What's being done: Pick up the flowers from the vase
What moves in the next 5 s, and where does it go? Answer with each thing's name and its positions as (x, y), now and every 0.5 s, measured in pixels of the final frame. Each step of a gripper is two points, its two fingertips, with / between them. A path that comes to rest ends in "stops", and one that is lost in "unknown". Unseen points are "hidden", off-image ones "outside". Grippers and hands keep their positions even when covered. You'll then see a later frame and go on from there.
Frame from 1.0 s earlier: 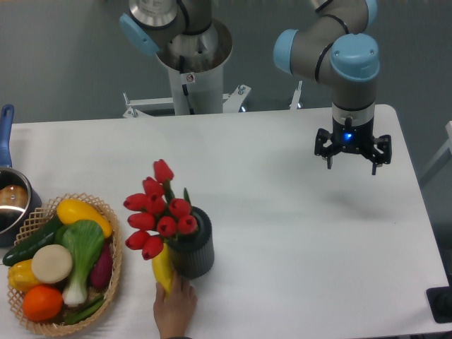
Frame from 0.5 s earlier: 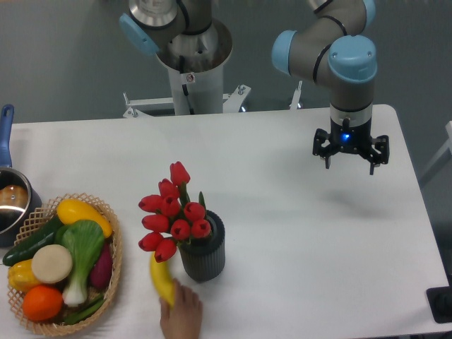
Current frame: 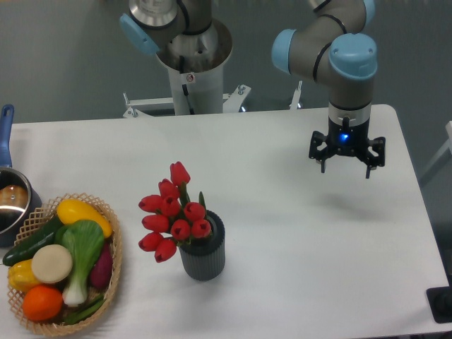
red tulip bouquet: (177, 217) (177, 217) (177, 217) (177, 217) (178, 220) (179, 227) (178, 227) (175, 221) (178, 214) (187, 209) (198, 198)
dark gray ribbed vase: (202, 246) (202, 246) (202, 246) (202, 246) (199, 245) (194, 242) stops
gripper: (365, 173)/(325, 168) (343, 189)/(301, 182) (305, 211)/(264, 198) (266, 223)/(226, 201) (229, 236)/(193, 207) (205, 243)/(175, 212) (186, 230)/(186, 230) (180, 222)/(180, 222) (184, 216)/(184, 216) (191, 213)/(191, 213) (201, 203)/(201, 203)

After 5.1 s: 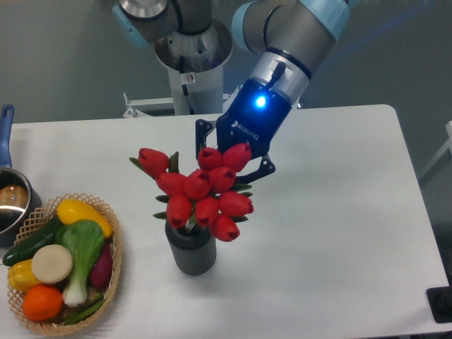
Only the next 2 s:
red tulip bouquet: (201, 195) (250, 172) (303, 171) (358, 176) (395, 180)
gripper: (201, 201)/(201, 201) (240, 181)/(240, 181) (303, 171)/(303, 171) (364, 182)/(364, 182) (399, 176)/(399, 176)

